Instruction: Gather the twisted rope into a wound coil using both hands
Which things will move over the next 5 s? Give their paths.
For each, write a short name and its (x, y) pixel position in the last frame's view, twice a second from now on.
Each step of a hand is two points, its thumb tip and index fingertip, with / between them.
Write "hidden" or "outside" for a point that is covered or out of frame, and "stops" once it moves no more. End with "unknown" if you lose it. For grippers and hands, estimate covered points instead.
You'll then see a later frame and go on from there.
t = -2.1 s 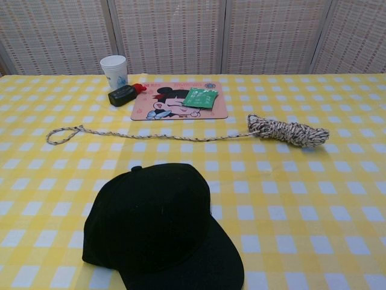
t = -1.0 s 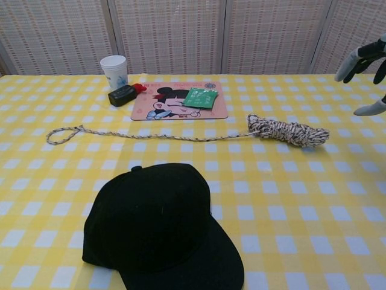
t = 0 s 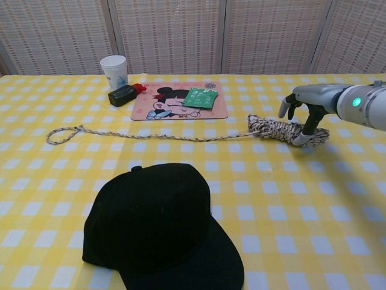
beige and black twisted rope bundle: (261, 132) (260, 132) (256, 130) (249, 117) (248, 90) (260, 74) (267, 78) (273, 77) (275, 77) (274, 79) (275, 82)
left robot hand: outside outside outside outside outside (13, 84)/(23, 59) (72, 109)/(83, 92) (88, 118)/(96, 104) (95, 125)/(101, 113) (103, 129)/(107, 118) (101, 132)/(103, 123)
right robot hand: (293, 143)/(280, 117) (289, 145)/(279, 124) (284, 140)/(278, 122) (276, 121)/(272, 105) (274, 94)/(271, 74) (286, 79)/(283, 55) (294, 85)/(290, 60) (298, 84)/(294, 59) (301, 84)/(297, 58) (300, 86)/(296, 60) (300, 89)/(296, 65)

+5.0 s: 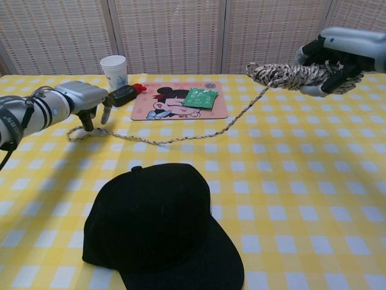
beige and black twisted rope bundle: (275, 82) (275, 84) (276, 85) (276, 86) (275, 84) (273, 80) (269, 52) (244, 43) (199, 34) (169, 36) (170, 48)
left robot hand: (101, 132)/(103, 123) (100, 132)/(101, 126) (100, 133)/(100, 128) (100, 133)/(100, 130) (98, 130)/(96, 127) (90, 120)/(86, 117) (59, 101)/(55, 98) (46, 75)/(40, 70) (50, 32)/(43, 27) (55, 7)/(49, 1) outside
right robot hand: (300, 89)/(296, 65) (300, 91)/(296, 67) (300, 93)/(296, 68) (301, 94)/(297, 70) (300, 93)/(297, 68) (299, 88)/(296, 63) (296, 62)/(296, 37) (269, 52)/(270, 26) (220, 43)/(222, 16) (187, 45)/(188, 18) (184, 59)/(184, 33)

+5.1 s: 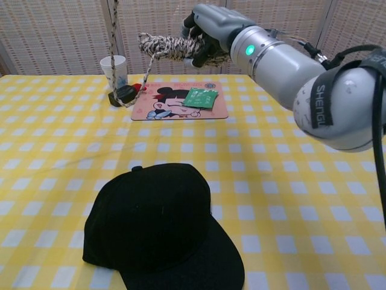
beige and black twisted rope bundle: (170, 51) (138, 65) (119, 58) (127, 38) (146, 21) (173, 2) (141, 14) (59, 43) (72, 35) (136, 16) (168, 6)
left robot hand: outside outside outside outside outside (85, 8)/(80, 3) (69, 30)/(62, 22) (51, 49)/(44, 42) (41, 32)/(34, 25) outside outside
right robot hand: (184, 62)/(183, 36) (147, 75)/(146, 51) (127, 71)/(129, 45) (131, 54)/(135, 24) (147, 32)/(152, 4) (172, 3)/(176, 0) (184, 0)/(189, 0) outside outside (197, 0)/(196, 0) (178, 4)/(177, 0)

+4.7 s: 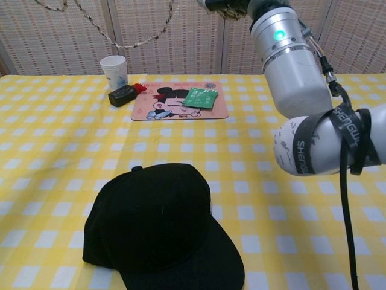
beige and black twisted rope bundle: (172, 7) (166, 5) (139, 9) (121, 22) (107, 25) (113, 20) (121, 16) (111, 26) (115, 23) (136, 7) (157, 0)
right robot hand: (197, 0)/(196, 0) (165, 6)/(164, 0) (141, 19)/(141, 0) (127, 34)/(130, 3) (115, 40)/(116, 9) (118, 34)/(120, 4) (126, 30)/(128, 0) (117, 43)/(120, 12) (118, 40)/(122, 7) (119, 9)/(127, 0) (148, 0)/(154, 0)

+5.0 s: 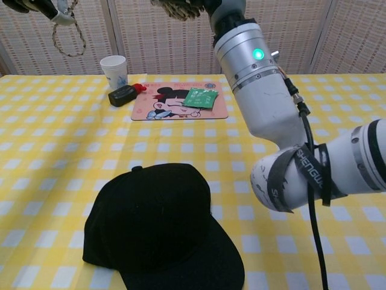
beige and black twisted rope bundle: (157, 0) (170, 0) (173, 1) (170, 2) (164, 3) (143, 5) (113, 16) (103, 28) (105, 26) stops
left robot hand: (74, 21)/(65, 14) (60, 19)/(52, 12) outside outside outside outside outside outside outside outside outside
right robot hand: (148, 0)/(154, 0) (163, 0)/(167, 0) (168, 0)/(170, 0) (163, 0)/(163, 0) (155, 2)/(155, 0) (133, 13)/(134, 0) (111, 29)/(114, 0) (102, 45)/(106, 11) (104, 43)/(110, 8) stops

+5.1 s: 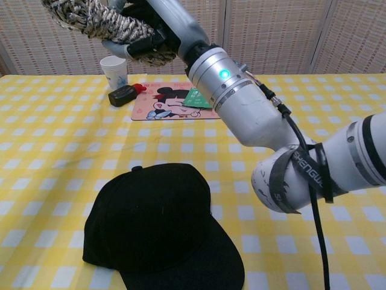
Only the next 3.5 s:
beige and black twisted rope bundle: (105, 25) (104, 23) (109, 19) (144, 0) (184, 48) (241, 0) (271, 0) (302, 0)
left robot hand: outside outside (60, 19)/(55, 9) (41, 41)/(47, 11) (5, 43)/(17, 15) outside outside outside
right robot hand: (103, 43)/(110, 7) (103, 41)/(110, 5) (104, 35)/(113, 0) (127, 0)/(136, 0) outside outside outside outside

